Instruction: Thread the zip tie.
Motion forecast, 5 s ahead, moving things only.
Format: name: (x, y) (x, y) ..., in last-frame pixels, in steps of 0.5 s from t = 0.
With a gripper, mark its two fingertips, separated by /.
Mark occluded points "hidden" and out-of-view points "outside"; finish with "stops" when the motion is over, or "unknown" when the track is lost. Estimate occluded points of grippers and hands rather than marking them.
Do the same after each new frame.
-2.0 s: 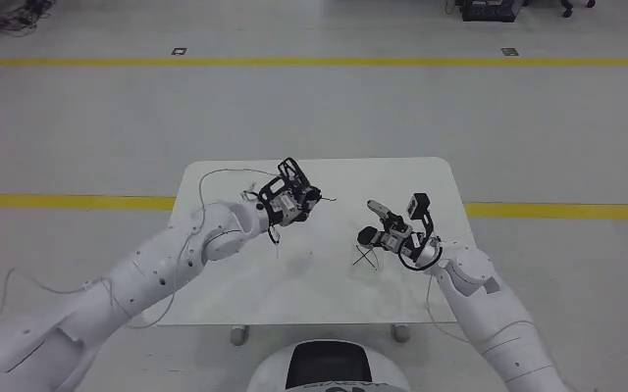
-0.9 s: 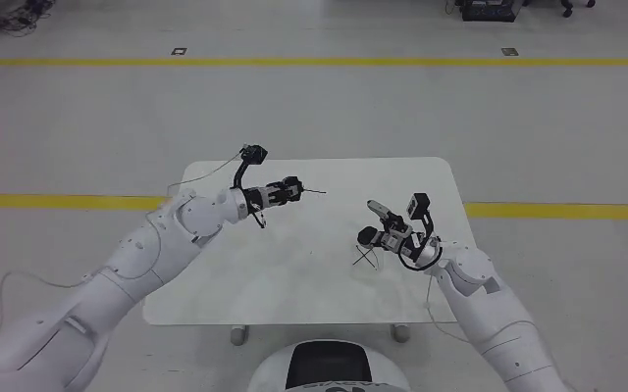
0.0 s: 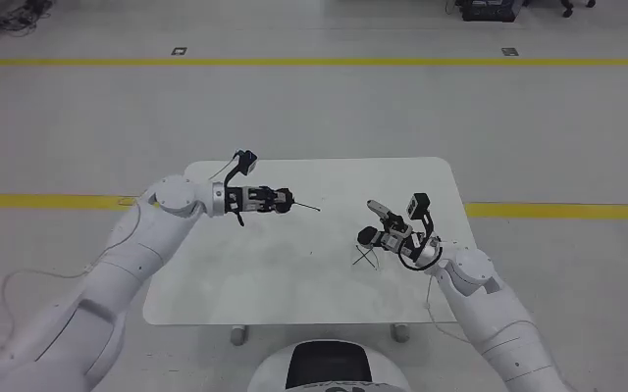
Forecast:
black zip tie: (299, 204) (300, 209) (303, 207) (308, 214) (314, 223) (321, 229) (325, 230) (327, 231) stops
robot's left gripper: (292, 199)/(293, 199) (293, 205)/(293, 205) (296, 204)/(296, 203) (302, 211)/(302, 211) (305, 216)/(305, 216) (314, 225)/(314, 225) (319, 226)/(319, 226) stops
robot's right gripper: (370, 201)/(360, 236) (369, 206)/(361, 238) (370, 228)/(362, 251) (377, 227)/(362, 253) (379, 228)/(363, 251) (377, 231)/(359, 256) (376, 235)/(356, 261) (373, 235)/(355, 259) (361, 240)/(351, 254) (353, 241)/(347, 250) (349, 242)/(347, 246)

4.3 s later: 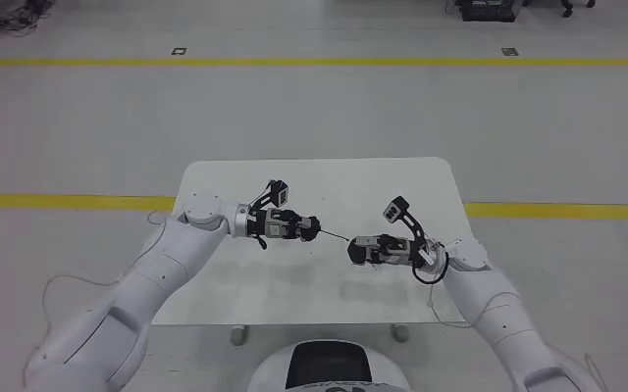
robot's left gripper: (319, 227)/(320, 227) (320, 229)/(320, 229) (321, 233)/(321, 232) (321, 232)/(321, 232) (321, 232)/(321, 231) (321, 233)/(321, 233) (322, 233)/(322, 233) (322, 233)/(322, 233) (322, 233)/(322, 233) (314, 247)/(322, 221) (311, 253)/(319, 218)

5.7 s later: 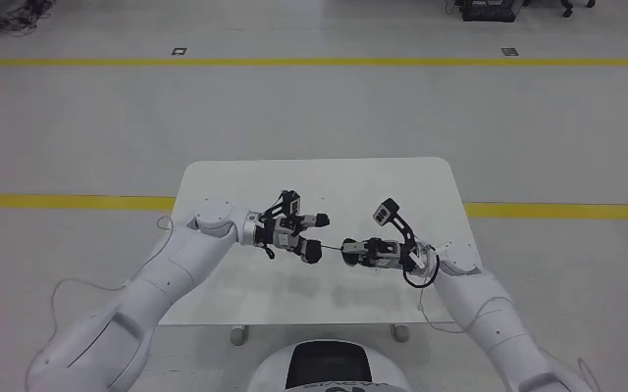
robot's left gripper: (320, 256)/(326, 218) (320, 257)/(329, 220) (322, 258)/(330, 224) (323, 258)/(332, 226) (327, 254)/(333, 231) (329, 250)/(333, 232) (331, 245)/(333, 236) (331, 244)/(332, 240) stops

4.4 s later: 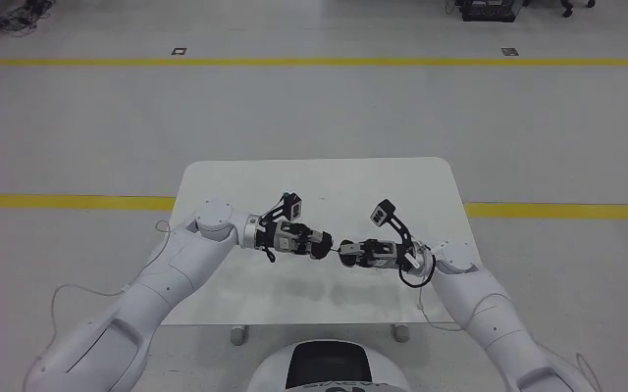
black zip tie: (323, 246) (322, 245) (321, 244) (320, 244) (320, 244) (320, 244) (318, 243) (308, 227) (299, 212) (293, 208) (289, 206)
robot's left gripper: (330, 247)/(332, 241) (331, 248)/(332, 245) (332, 248)/(332, 246) (332, 248)/(332, 246) (332, 247)/(332, 246) (332, 248)/(332, 247) (331, 246)/(331, 246) (323, 228)/(323, 228) (314, 211)/(314, 211) (304, 205)/(303, 205) (304, 205)/(303, 205)
robot's right gripper: (338, 251)/(338, 252) (338, 251)/(338, 251) (334, 249)/(334, 249) (336, 247)/(335, 247) (334, 247)/(334, 247) (334, 247)/(334, 248) (337, 242)/(333, 250) (359, 229)/(344, 254) (359, 229)/(343, 254) (359, 229)/(343, 254) (341, 228)/(362, 250)

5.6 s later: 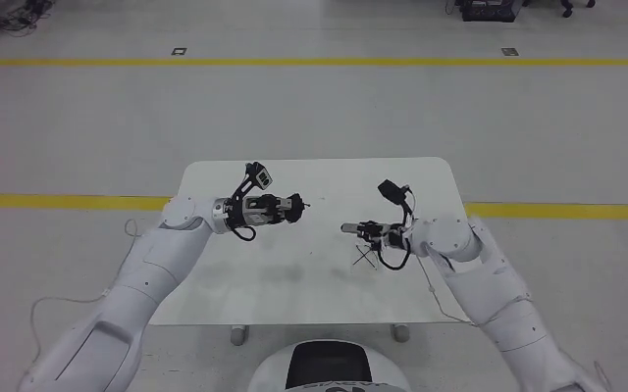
robot's right gripper: (342, 227)/(375, 241) (340, 241)/(381, 238) (345, 260)/(384, 242) (353, 275)/(389, 249) (353, 274)/(385, 245) (354, 277)/(384, 247) (355, 274)/(384, 246) (362, 267)/(378, 252) (362, 265)/(376, 252) (359, 260)/(373, 248) (368, 258)/(376, 251)

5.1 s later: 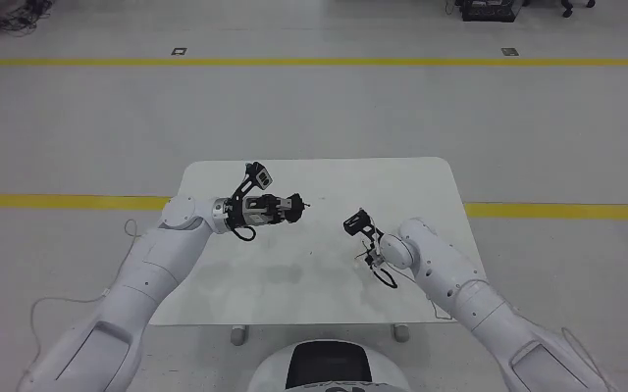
black zip tie: (370, 254) (369, 256) (370, 261) (371, 264) (371, 265) (371, 264) (369, 263) (368, 261) (369, 257) (369, 242) (366, 221)
robot's right gripper: (368, 258)/(376, 252) (366, 262)/(375, 255) (366, 270)/(376, 260) (371, 272)/(382, 263) (371, 268)/(377, 263) (370, 267)/(376, 262) (373, 264)/(373, 264) (371, 260)/(372, 260) (374, 255)/(374, 255) (372, 245)/(373, 245) (366, 216)/(366, 216)

